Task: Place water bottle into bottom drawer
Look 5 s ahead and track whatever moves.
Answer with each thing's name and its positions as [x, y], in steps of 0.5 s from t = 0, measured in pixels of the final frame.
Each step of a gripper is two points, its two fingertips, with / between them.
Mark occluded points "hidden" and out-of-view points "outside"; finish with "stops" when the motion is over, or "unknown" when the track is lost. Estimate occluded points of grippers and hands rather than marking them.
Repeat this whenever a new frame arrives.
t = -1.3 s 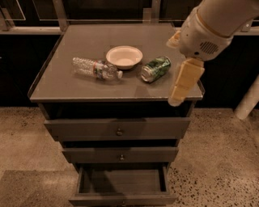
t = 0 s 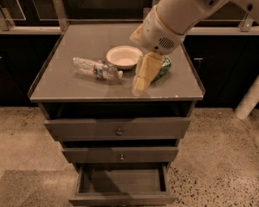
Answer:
robot gripper with yellow fingers: [137, 93]/[131, 38] [118, 87]/[111, 36] [110, 84]/[103, 35] [111, 83]/[105, 33] [108, 79]/[104, 32] [107, 76]/[105, 32] [105, 77]/[103, 35] [99, 79]/[98, 40] [94, 81]/[93, 45] [92, 83]/[91, 50] [92, 85]/[90, 53]

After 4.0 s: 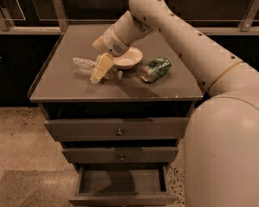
clear plastic water bottle: [97, 69] [97, 69] [97, 69] [97, 69] [97, 71] [96, 72] [96, 72] [96, 70] [97, 62] [103, 71] [106, 84]
robot gripper with yellow fingers: [94, 81]/[93, 45] [92, 83]/[91, 50] [92, 85]/[90, 53] [91, 85]/[90, 56] [89, 82]/[89, 59] [88, 79]/[88, 62] [87, 78]/[87, 63] [86, 75]/[87, 59] [85, 68]/[88, 49] [88, 79]/[93, 56] [90, 92]/[95, 70]

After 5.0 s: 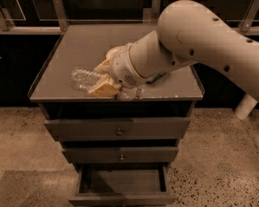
clear plastic water bottle: [106, 84] [113, 104] [120, 123] [126, 137] [126, 137] [131, 150] [136, 163] [136, 164] [139, 171] [141, 178] [142, 181]
robot gripper with yellow fingers: [90, 92]/[95, 70] [97, 109]/[104, 89] [104, 127]/[113, 107] [111, 139]/[120, 122] [110, 139]/[119, 121] [117, 150]/[126, 136] [124, 162]/[132, 150] [124, 163]/[132, 151] [127, 168]/[135, 159] [131, 174]/[137, 167] [132, 177]/[138, 170]

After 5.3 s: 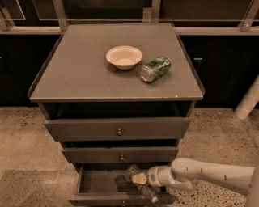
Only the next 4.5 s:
clear plastic water bottle: [142, 183] [142, 185] [141, 186] [140, 186] [139, 185] [137, 184] [135, 182] [135, 181] [135, 179] [134, 178]
robot gripper with yellow fingers: [133, 179]/[138, 171] [132, 181]/[138, 173] [133, 182]/[138, 175] [132, 181]/[137, 174] [131, 180]/[136, 173] [130, 179]/[135, 173] [128, 177]/[133, 171] [126, 177]/[132, 170] [124, 177]/[132, 169] [122, 177]/[132, 168]

